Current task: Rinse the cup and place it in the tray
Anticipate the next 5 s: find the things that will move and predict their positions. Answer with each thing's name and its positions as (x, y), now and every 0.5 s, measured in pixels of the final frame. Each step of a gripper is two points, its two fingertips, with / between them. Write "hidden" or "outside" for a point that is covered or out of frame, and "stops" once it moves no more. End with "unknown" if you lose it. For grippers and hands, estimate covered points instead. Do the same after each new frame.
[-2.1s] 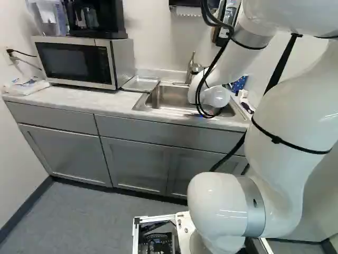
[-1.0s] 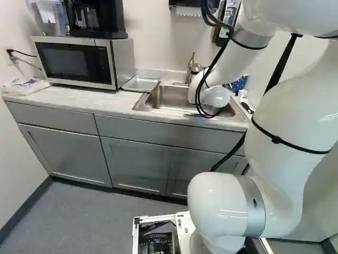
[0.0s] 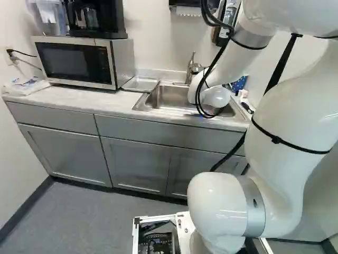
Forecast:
robot gripper: (190, 86)/(202, 87) (186, 86)/(198, 87) (182, 86)/(194, 87) (177, 84)/(189, 86) (171, 80)/(183, 81) (165, 76)/(177, 77) (160, 72)/(172, 73) (159, 70)/(170, 72) (159, 68)/(169, 74) (160, 66)/(168, 75) (161, 66)/(167, 76)

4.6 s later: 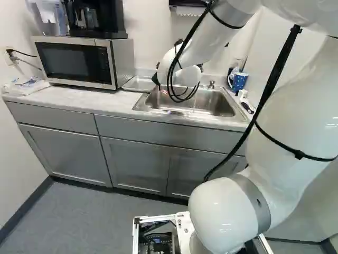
robot gripper: (161, 66)/(167, 75) (161, 66)/(166, 76) (162, 65)/(165, 76) (164, 65)/(164, 77) (165, 65)/(162, 76) (167, 66)/(161, 76) (167, 66)/(161, 76) (167, 66)/(161, 76) (166, 65)/(161, 76) (164, 65)/(163, 76) (163, 65)/(165, 76)

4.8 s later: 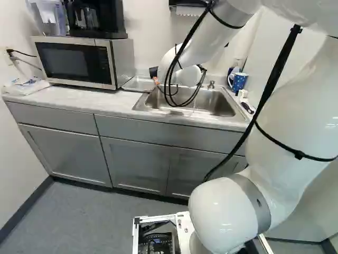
dark blue cup: (162, 71) (162, 72) (163, 73) (163, 73) (164, 74) (164, 74) (162, 73) (156, 70) hidden hidden (145, 76)
robot gripper: (163, 65)/(164, 77) (162, 65)/(165, 76) (161, 66)/(167, 76) (160, 67)/(168, 75) (159, 68)/(170, 74) (158, 70)/(171, 72) (157, 70)/(169, 71) (151, 67)/(163, 68) (145, 67)/(157, 68) (141, 71)/(153, 72) (140, 74)/(151, 75)

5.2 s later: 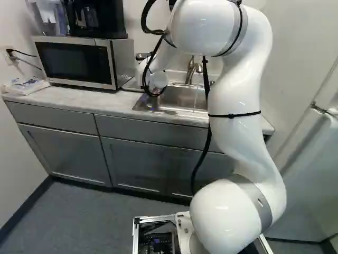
robot gripper: (139, 75)/(151, 76) (137, 75)/(153, 76) (137, 74)/(155, 75) (141, 70)/(159, 71) (142, 65)/(160, 66) (142, 60)/(160, 61) (144, 54)/(162, 55) (150, 49)/(168, 50) (157, 44)/(175, 45) (164, 41)/(182, 42) (169, 39)/(187, 40)

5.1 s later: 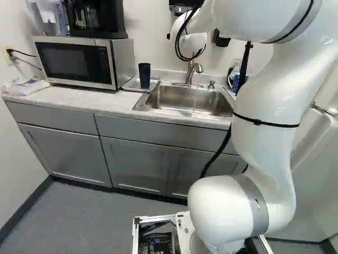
robot gripper: (170, 39)/(187, 40) (174, 42)/(190, 42) (177, 44)/(192, 43) (179, 46)/(194, 45) (179, 48)/(194, 47) (179, 50)/(194, 49) (179, 53)/(195, 52) (179, 53)/(195, 52) (181, 51)/(197, 50) (183, 53)/(199, 52) (185, 59)/(201, 57)

